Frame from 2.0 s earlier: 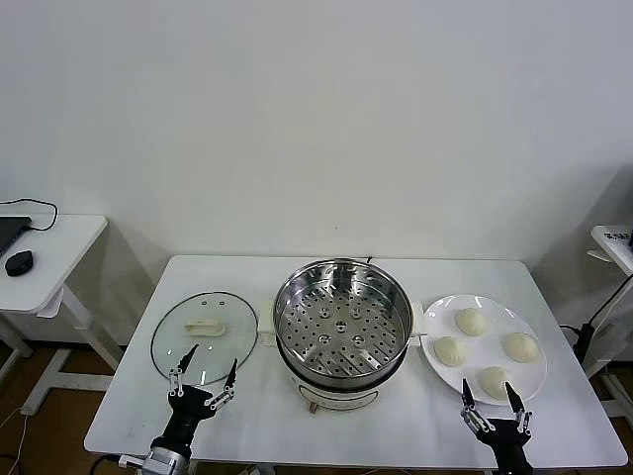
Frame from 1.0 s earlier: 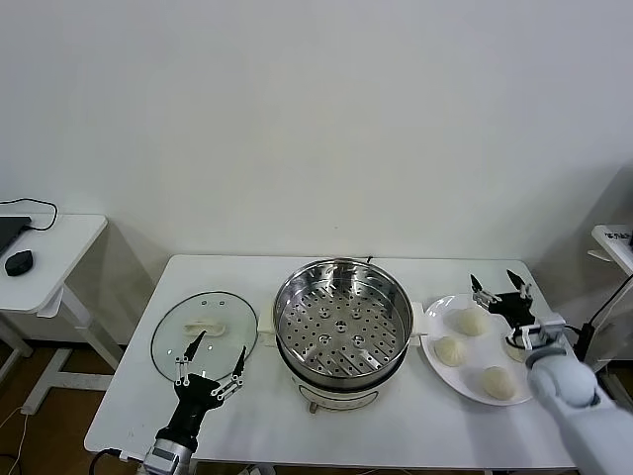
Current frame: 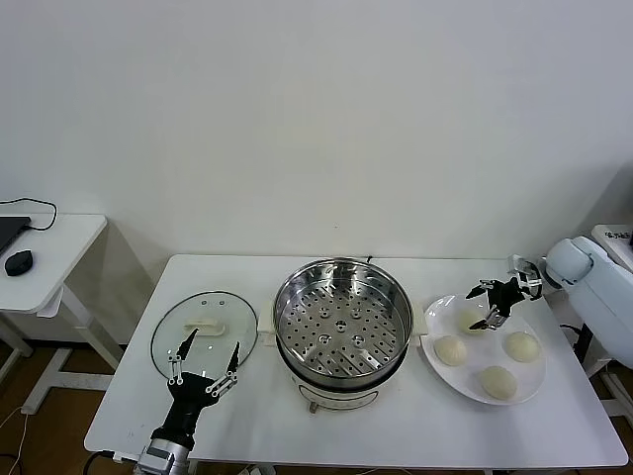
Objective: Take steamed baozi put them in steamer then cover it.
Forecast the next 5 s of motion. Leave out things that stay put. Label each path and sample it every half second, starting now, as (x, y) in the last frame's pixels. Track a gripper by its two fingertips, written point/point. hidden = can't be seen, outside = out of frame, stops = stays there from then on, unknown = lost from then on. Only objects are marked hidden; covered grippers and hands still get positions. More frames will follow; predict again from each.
white steamed bun: (472, 322) (472, 322) (467, 310) (438, 290) (382, 281) (345, 281) (339, 292) stops
robot's right gripper: (475, 301)/(479, 331) (476, 306)/(482, 336) (473, 305)/(479, 328) (419, 254)/(436, 275) (352, 258)/(378, 271) (336, 284)/(364, 292) (326, 286)/(361, 296) (378, 255)/(409, 279) (458, 287)/(478, 320) (463, 322)/(478, 355) (453, 333)/(466, 366)

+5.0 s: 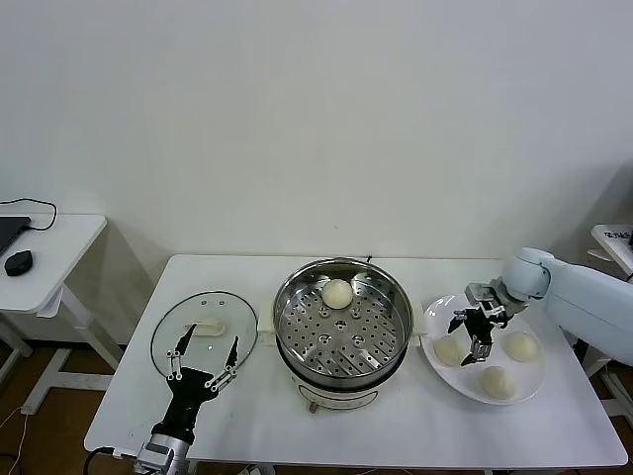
white steamed bun: (450, 350) (449, 350) (454, 321) (400, 274) (335, 295) (320, 310) (309, 325) stops
robot's right gripper: (454, 333)/(466, 366) (450, 338)/(460, 366) (453, 304)/(466, 329) (393, 260)/(410, 284) (331, 287)/(345, 309) (310, 312)/(322, 333) (300, 307)/(319, 339) (376, 276)/(397, 310) (484, 304)/(505, 340) (505, 348)/(525, 385) (499, 364)/(518, 400)

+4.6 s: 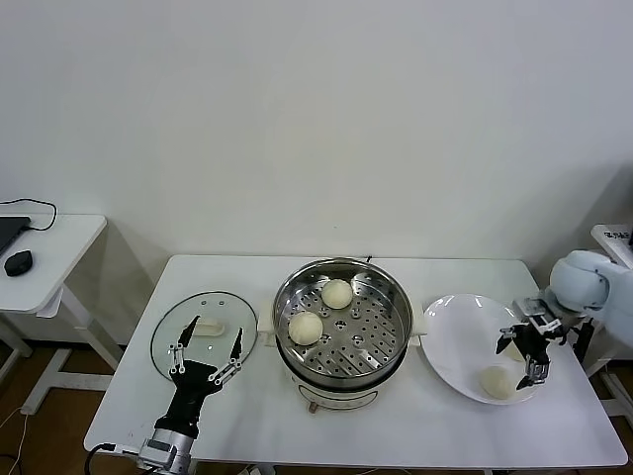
white steamed bun: (497, 382) (497, 382) (487, 361) (442, 310) (379, 298) (351, 326) (347, 342) (343, 355) stops
robot's right gripper: (503, 354)/(524, 391) (497, 366)/(515, 400) (493, 357)/(506, 383) (435, 280)/(457, 303) (358, 294)/(388, 304) (339, 334)/(371, 333) (333, 356)/(367, 349) (328, 352)/(369, 344) (383, 290)/(423, 308) (490, 280)/(513, 314) (525, 308)/(540, 342)

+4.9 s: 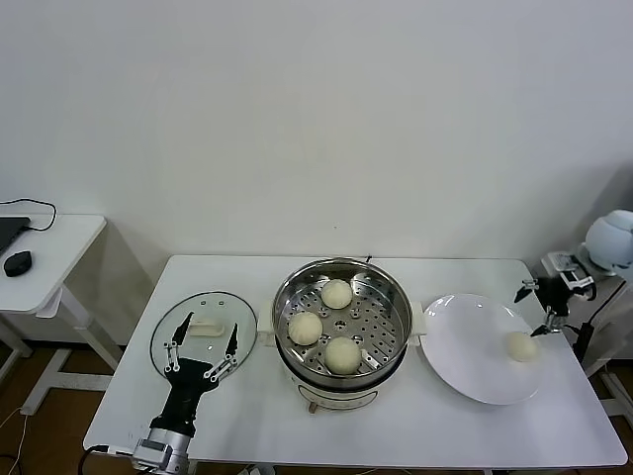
white steamed bun: (521, 346) (521, 346) (521, 346) (516, 329) (482, 291) (416, 285) (385, 304) (377, 315) stops
robot's right gripper: (523, 303)/(539, 338) (525, 324)/(537, 357) (522, 332)/(532, 361) (523, 320)/(533, 345) (483, 273)/(496, 298) (411, 274)/(426, 299) (384, 293)/(399, 317) (379, 304)/(394, 327) (378, 306)/(395, 330) (373, 299)/(393, 330) (339, 225)/(345, 264)

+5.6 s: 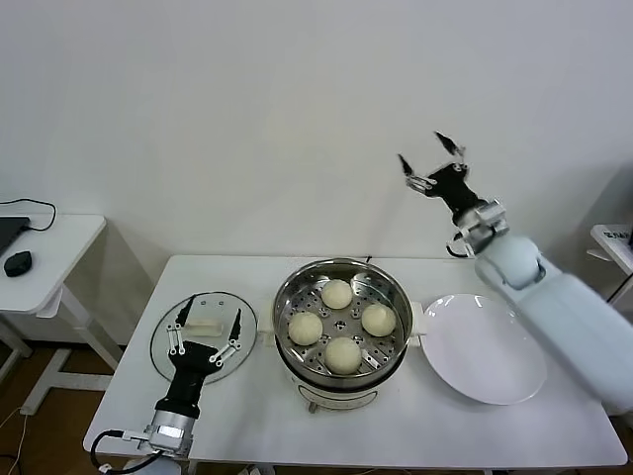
glass lid with white handle: (204, 337) (204, 337) (204, 337) (204, 337) (204, 337) (204, 337) (204, 337) (204, 337) (202, 337) (190, 330) (173, 299)
robot's left gripper: (195, 299)/(241, 313) (180, 292)/(222, 309) (185, 319)/(206, 340) (192, 318)/(203, 339) (195, 313)/(202, 333) (196, 306)/(204, 326) (201, 301)/(208, 321) (201, 299)/(207, 316) (204, 308)/(206, 313) (195, 305)/(197, 307) (167, 271)/(169, 274)
robot's right gripper: (438, 132)/(400, 155) (520, 222)/(477, 223) (536, 292)/(493, 288) (537, 312)/(495, 307) (533, 318)/(490, 313) (530, 321)/(487, 317) (527, 323)/(485, 319) (528, 323)/(485, 319) (528, 322)/(485, 317) (527, 323)/(485, 319) (523, 320)/(481, 316)

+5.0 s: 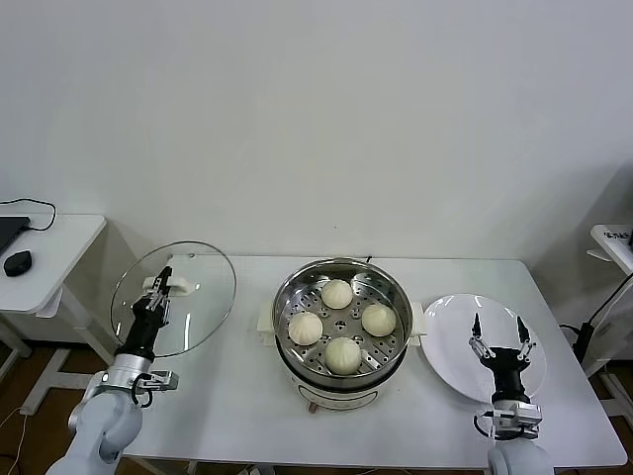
glass lid with white handle: (173, 299) (241, 282) (303, 303) (330, 313) (339, 315) stops
robot's left gripper: (167, 271)/(169, 274) (220, 244)/(223, 247) (291, 258)/(292, 262) (326, 267)/(326, 271) (341, 268)/(341, 272) (348, 272)/(348, 277) (349, 277)/(349, 280) (349, 279)/(349, 283) (349, 279)/(348, 285) (347, 270)/(345, 292) (335, 275)/(337, 305)

